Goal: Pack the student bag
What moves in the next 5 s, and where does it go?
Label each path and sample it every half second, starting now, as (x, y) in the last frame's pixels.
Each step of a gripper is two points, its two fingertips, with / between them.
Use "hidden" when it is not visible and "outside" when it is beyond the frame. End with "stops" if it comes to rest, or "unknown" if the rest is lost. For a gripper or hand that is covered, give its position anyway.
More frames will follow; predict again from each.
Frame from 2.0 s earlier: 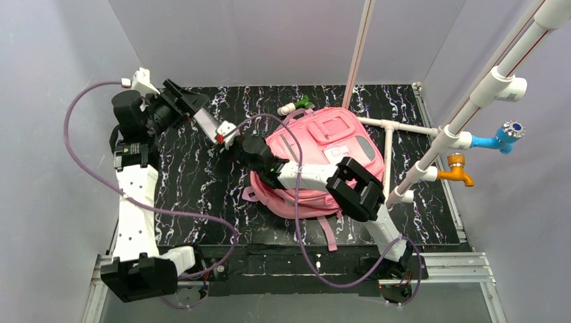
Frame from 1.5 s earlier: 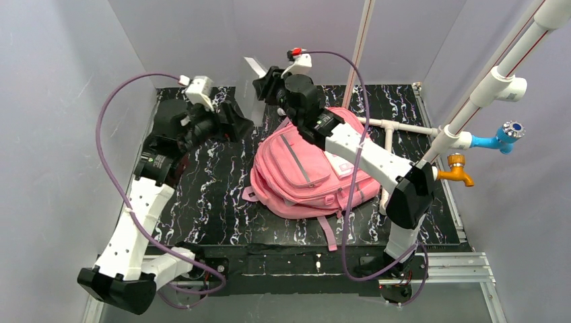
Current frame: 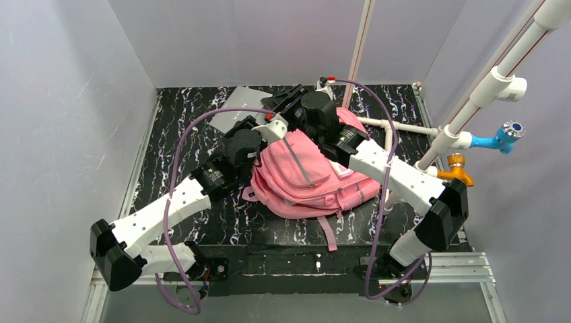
pink backpack: (317, 163) (317, 163) (317, 163) (317, 163) (317, 163) (309, 160) (305, 157) stops
grey book with picture cover: (243, 111) hidden (209, 120) (212, 121) (219, 123) (215, 117) (227, 130) (240, 141) (256, 139) (277, 143) (281, 147)
robot's left gripper: (240, 123)/(249, 131) (231, 126)/(242, 133) (190, 126)/(205, 127) (193, 130)/(206, 128) (200, 131)/(213, 129) (189, 120)/(202, 117) (208, 142)/(217, 136) (228, 151)/(234, 143) (247, 148)/(252, 140) (275, 148)/(279, 140) (271, 169)/(285, 155)
robot's right gripper: (264, 102)/(270, 110) (296, 93)/(315, 105) (272, 173)/(291, 154) (271, 205)/(281, 181) (279, 182)/(281, 179) (275, 143)/(275, 143) (275, 128)/(275, 128) (275, 125)/(275, 125) stops

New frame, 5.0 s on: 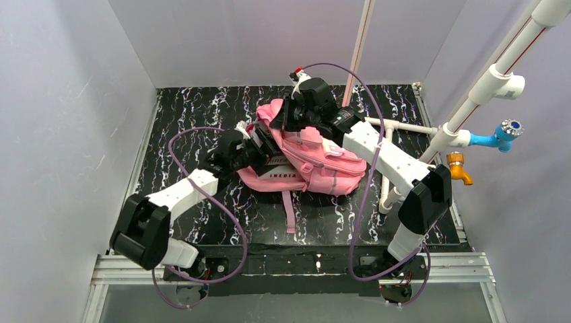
robot's left gripper: (277, 163)/(289, 149) (236, 176)/(256, 170) (230, 175)/(252, 166) (246, 180)/(247, 179) (253, 178)/(254, 178) (256, 174)/(257, 173) stops
robot's right gripper: (271, 124)/(271, 124) (273, 125)/(273, 125) (274, 128)/(274, 128) (275, 129)/(275, 129) (269, 158)/(284, 144) (294, 193)/(316, 176) (307, 194)/(317, 190) (312, 185)/(321, 183) (312, 189)/(323, 187) (315, 188)/(319, 187) (302, 189)/(302, 189)

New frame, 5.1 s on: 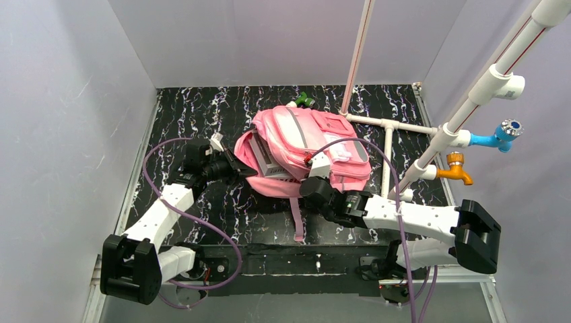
pink backpack: (304, 153) (304, 155) (302, 155) (302, 155) (302, 155) (302, 155) (304, 155) (307, 155) (308, 156) (310, 159) (311, 163)
robot's left gripper: (257, 173)/(258, 172) (252, 181)/(259, 175) (243, 182)/(254, 184) (257, 181)/(269, 191) (260, 183)/(262, 186) (257, 187)/(258, 188) (260, 192)/(262, 193) (268, 190)/(269, 190) (262, 184)/(263, 184) (241, 164)/(242, 164) (247, 169)/(248, 169)
robot's right gripper: (306, 189)/(306, 189) (265, 186)/(265, 186) (265, 182)/(265, 182) (263, 180)/(263, 180) (264, 179)/(264, 179) (275, 180)/(296, 182) (277, 197)/(283, 182) (270, 187)/(274, 179) (278, 181)/(278, 181) (294, 191)/(294, 191) (276, 212)/(284, 191)

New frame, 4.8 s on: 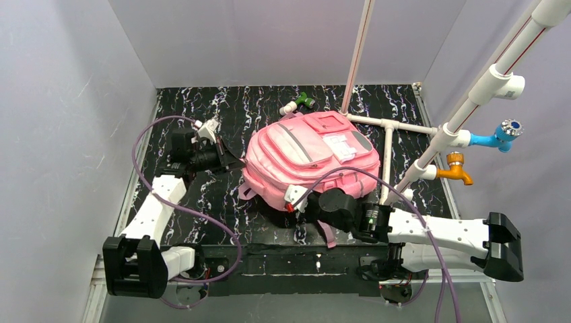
robot's left gripper: (244, 164)/(245, 164) (252, 174)/(253, 174) (256, 173)/(257, 173) (261, 172)/(262, 172) (261, 166)/(262, 166) (250, 166)/(251, 166) (252, 161)/(253, 160) (223, 144)/(240, 137) (203, 123)/(224, 119) (207, 128)/(228, 125) (216, 125)/(235, 123)
robot's right gripper: (293, 198)/(294, 194) (261, 207)/(273, 180) (268, 186)/(277, 165) (277, 170)/(277, 170) (294, 172)/(294, 172) (302, 172)/(302, 172) (307, 171)/(307, 171) (282, 186)/(282, 186) (249, 175)/(249, 175) (254, 186)/(256, 183) (258, 162)/(277, 140)

